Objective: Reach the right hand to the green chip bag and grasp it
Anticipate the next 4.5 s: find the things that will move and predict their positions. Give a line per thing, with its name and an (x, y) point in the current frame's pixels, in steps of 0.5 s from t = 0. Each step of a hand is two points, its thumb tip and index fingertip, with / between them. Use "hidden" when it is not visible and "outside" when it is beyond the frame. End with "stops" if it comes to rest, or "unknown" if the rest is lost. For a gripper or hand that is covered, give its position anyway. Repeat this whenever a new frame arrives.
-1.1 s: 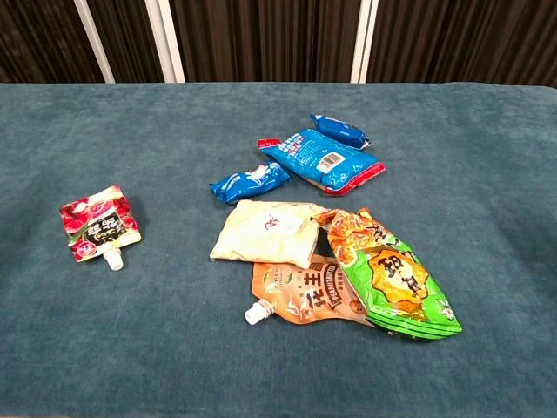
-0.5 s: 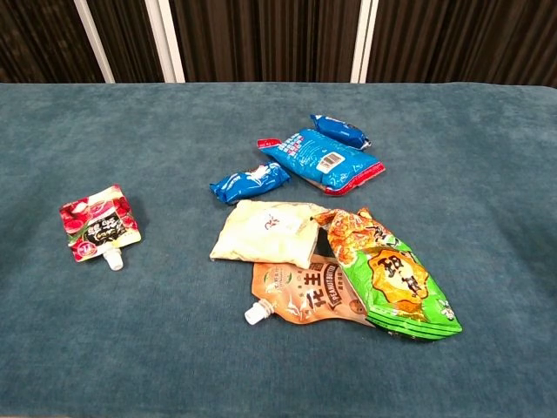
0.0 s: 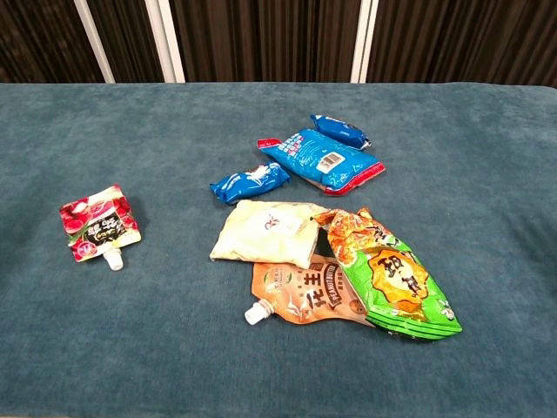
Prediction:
green chip bag: (389, 275) (389, 275) (389, 275) (386, 274) (381, 273) (371, 271) (372, 274) (369, 267) (411, 169) (469, 38)
right robot hand: outside outside (496, 314)/(438, 198) (462, 313)/(409, 201) (406, 312)/(360, 205) (379, 307)/(335, 201) (377, 312)/(336, 230) (363, 281)/(349, 232) (397, 174)/(400, 134) outside

